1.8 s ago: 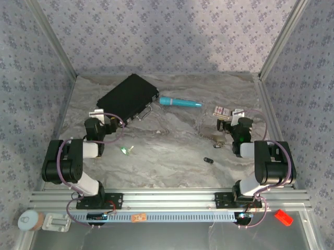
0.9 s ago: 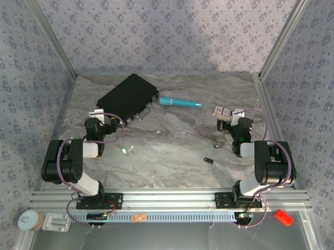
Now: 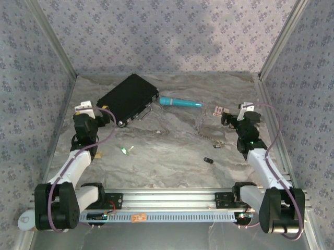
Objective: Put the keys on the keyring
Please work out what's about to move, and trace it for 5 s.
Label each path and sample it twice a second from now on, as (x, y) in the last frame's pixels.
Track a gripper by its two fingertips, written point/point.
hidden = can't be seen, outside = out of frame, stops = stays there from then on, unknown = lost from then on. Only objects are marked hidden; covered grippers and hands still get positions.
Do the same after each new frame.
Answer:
metal keyring with tagged keys: (210, 137) (210, 137) (210, 137) (210, 137) (210, 137) (210, 137) (210, 137) (209, 137) (207, 138) (199, 140) (189, 145)
robot's left gripper: (84, 112)/(104, 107) (105, 105)/(122, 104) (146, 116)/(161, 119) (155, 124)/(170, 127) (153, 124)/(168, 126) (151, 123)/(166, 125) (150, 123)/(166, 125) (149, 122)/(165, 124) (146, 120)/(162, 123) (147, 120)/(157, 126) (162, 135)/(167, 142)
robot's right gripper: (227, 113)/(244, 115) (225, 120)/(240, 125) (208, 124)/(221, 128) (202, 126)/(211, 127) (194, 127)/(200, 125) (195, 129)/(199, 127) (197, 129)/(199, 128) (198, 130)/(199, 130) (194, 125)/(194, 125) (181, 129)/(181, 129) (170, 135)/(171, 135)

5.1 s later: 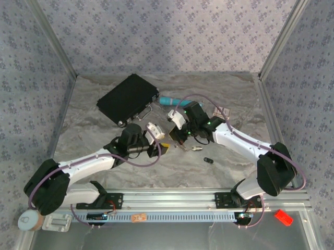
metal keyring with tagged keys: (187, 146) (180, 149) (177, 149) (174, 149) (172, 149) (171, 149) (169, 150) (168, 151) (167, 153) stops
robot's left gripper: (164, 137)/(169, 145) (165, 142)/(169, 151) (159, 141)/(165, 151) (162, 142)/(166, 152) (163, 142)/(166, 151) (166, 147)/(168, 157) (155, 136)/(158, 142) (159, 141)/(161, 146) (161, 143)/(162, 146) stops
robot's right gripper: (169, 135)/(170, 135) (166, 134)/(166, 134) (164, 136)/(164, 136) (163, 136)/(163, 136) (163, 135)/(163, 135) (163, 135)/(163, 135) (162, 139)/(163, 138) (162, 141)/(162, 141) (160, 143)/(160, 143) (159, 147)/(160, 141) (167, 148)/(168, 142)

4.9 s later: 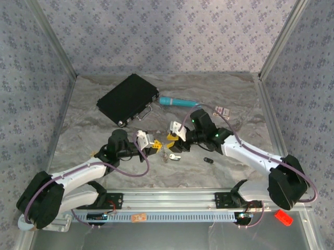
robot's right gripper: (166, 146)/(168, 139) (165, 147)/(165, 145) (164, 145)/(164, 145) (165, 148)/(165, 147) (169, 147)/(170, 142) (166, 146)/(166, 144) (166, 143)/(166, 143) (168, 147)/(168, 147) (167, 148)/(167, 147) (169, 146)/(170, 142) (168, 145)/(168, 145)

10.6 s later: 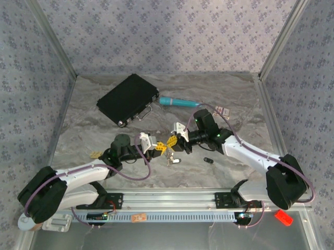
robot's right gripper: (167, 146)/(167, 144) (167, 146)/(167, 146) (167, 147)/(167, 146) (166, 148)/(166, 148) (166, 147)/(166, 147) (164, 147)/(164, 147) (172, 148)/(173, 143) (166, 153)/(166, 148) (170, 149)/(171, 144) (167, 147)/(168, 142) (165, 147)/(165, 147)

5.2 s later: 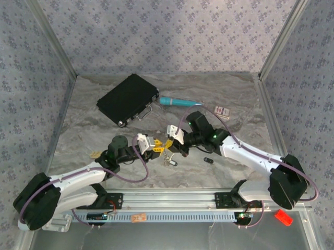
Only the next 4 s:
robot's right gripper: (165, 147)/(165, 147) (167, 148)/(167, 148) (166, 150)/(166, 149) (168, 151)/(169, 146) (166, 147)/(166, 147) (165, 148)/(165, 148) (165, 150)/(165, 150) (167, 151)/(166, 145) (195, 131)/(203, 128)

